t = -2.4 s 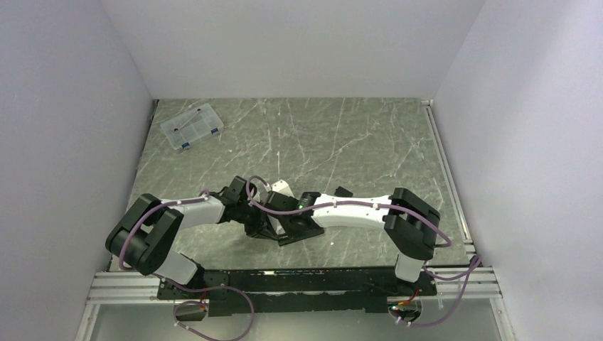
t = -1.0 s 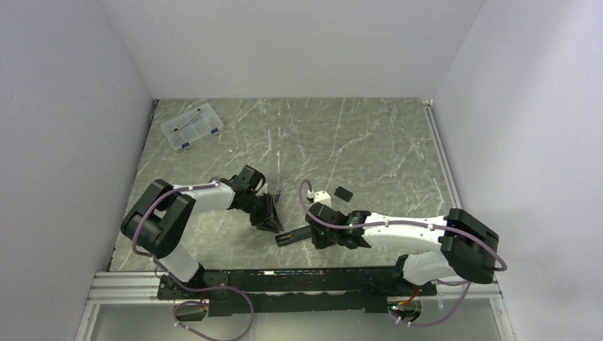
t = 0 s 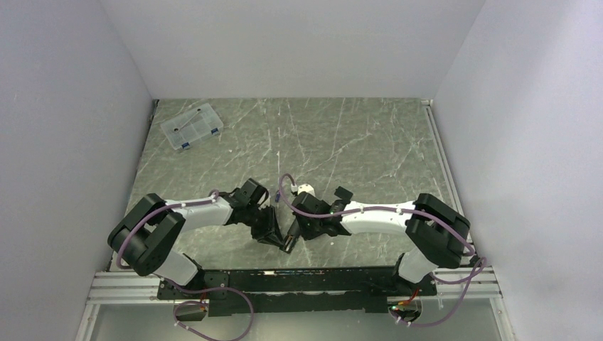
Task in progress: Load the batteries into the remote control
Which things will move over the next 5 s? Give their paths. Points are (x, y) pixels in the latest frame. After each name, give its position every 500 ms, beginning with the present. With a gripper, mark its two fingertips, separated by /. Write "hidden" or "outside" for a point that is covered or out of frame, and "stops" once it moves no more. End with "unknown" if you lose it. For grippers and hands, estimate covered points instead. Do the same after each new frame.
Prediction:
black and gold battery: (287, 243) (295, 244) (302, 242) (301, 241) (301, 240) (301, 240) (304, 235) stops
robot's left gripper: (280, 244)/(284, 243) (288, 245)/(291, 244) (296, 245)/(300, 244) (289, 226)/(299, 225) (265, 228)/(277, 226) (248, 227)/(264, 225) (246, 227)/(262, 225) (246, 226)/(262, 225) (242, 226)/(259, 224) stops
robot's right gripper: (302, 233)/(304, 233) (306, 228)/(310, 226) (308, 225)/(315, 222) (305, 224)/(314, 220) (299, 212)/(301, 211) (292, 216)/(292, 216) (282, 224)/(282, 224) (276, 212)/(284, 208) (271, 196)/(281, 194) stops

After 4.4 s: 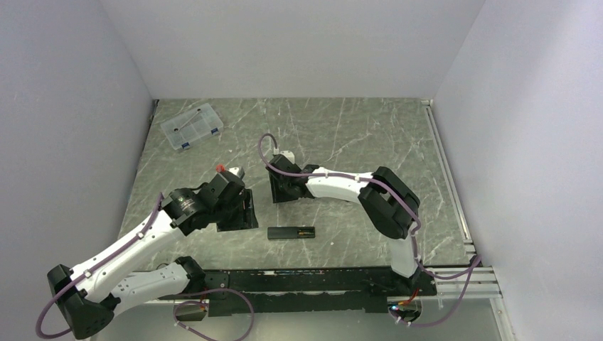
robot's left gripper: (240, 226)/(257, 224) (239, 225)/(256, 224) (238, 226)/(255, 224) (239, 226)/(256, 225) (241, 228)/(258, 226) (246, 230)/(263, 228) (251, 229)/(268, 227) (254, 232)/(270, 229) stops
robot's right gripper: (275, 199)/(283, 198) (273, 197)/(280, 197) (276, 198)/(280, 198) (279, 199)/(281, 198) (285, 202)/(287, 201) (293, 205)/(295, 204) (303, 213)/(304, 211) (315, 224)/(315, 222) (317, 230)/(317, 228) stops

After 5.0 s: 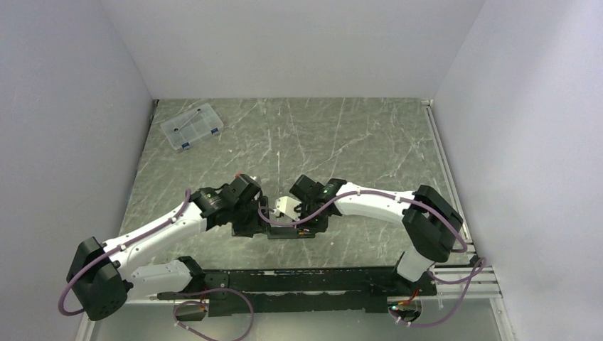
robot's left gripper: (253, 234)/(271, 232) (253, 234)/(271, 232) (251, 235)/(270, 232) (254, 233)/(272, 230) (257, 236)/(275, 233) (263, 235)/(278, 233) (268, 235)/(278, 233) stops
robot's right gripper: (314, 232)/(315, 229) (313, 232)/(313, 227) (310, 224)/(312, 218) (318, 217)/(326, 211) (315, 226)/(324, 223) (314, 227)/(322, 226) (314, 229)/(321, 228) stops

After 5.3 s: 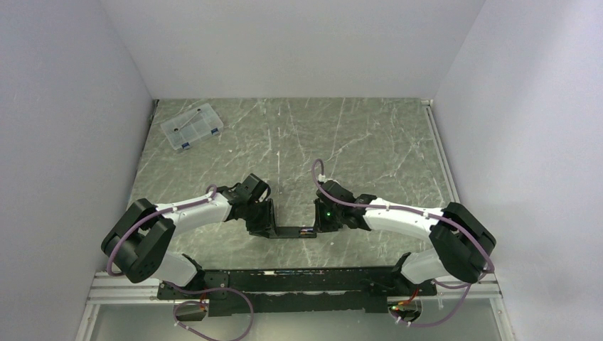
robot's right gripper: (314, 229)/(316, 229) (313, 230)/(314, 230) (310, 230)/(312, 230) (308, 230)/(311, 229) (307, 229)/(309, 228) (306, 230)/(311, 228) (307, 227)/(313, 224) (302, 222)/(305, 221) (300, 226)/(302, 225) (301, 228)/(302, 227) (302, 222)/(306, 220)

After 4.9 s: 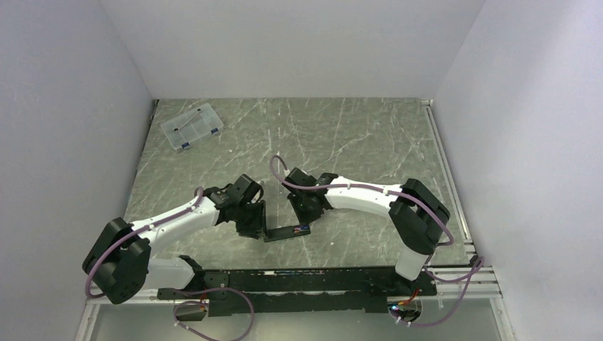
robot's left gripper: (259, 236)/(267, 236) (259, 238)/(274, 235) (256, 246)/(277, 240) stops
robot's right gripper: (301, 224)/(306, 222) (312, 204)/(325, 199) (326, 190)/(346, 183) (330, 199)/(349, 188) (335, 199)/(351, 187) (336, 202)/(350, 191) (338, 201)/(348, 194) (339, 201)/(346, 196) (328, 197)/(335, 192) (320, 217)/(324, 208) (316, 225)/(318, 215)

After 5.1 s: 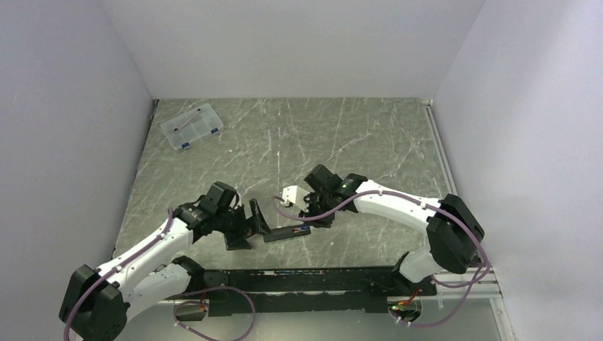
robot's right gripper: (316, 225)/(317, 216) (310, 227)/(309, 217) (307, 232)/(305, 222) (307, 234)/(305, 224) (308, 234)/(305, 224) (307, 234)/(305, 222) (306, 234)/(304, 221) (303, 226)/(302, 211) (303, 211)/(311, 196) (305, 209)/(320, 201) (306, 222)/(317, 219)

